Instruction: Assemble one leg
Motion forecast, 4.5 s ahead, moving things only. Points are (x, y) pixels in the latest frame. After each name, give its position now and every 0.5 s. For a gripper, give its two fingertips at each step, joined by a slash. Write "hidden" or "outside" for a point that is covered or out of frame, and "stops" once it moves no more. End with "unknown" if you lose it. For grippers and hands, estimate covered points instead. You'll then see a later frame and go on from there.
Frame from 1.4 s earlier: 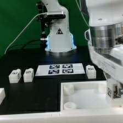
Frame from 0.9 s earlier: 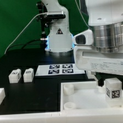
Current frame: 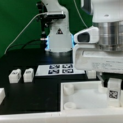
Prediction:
gripper: (107, 87)/(122, 89) (112, 86)/(117, 91) (115, 86)/(116, 92) (107, 85)/outside (103, 89)/outside (109, 88)/(121, 91) (112, 87)/(117, 93) (114, 87)/(113, 93) (114, 85)/(113, 96) (122, 71)/outside

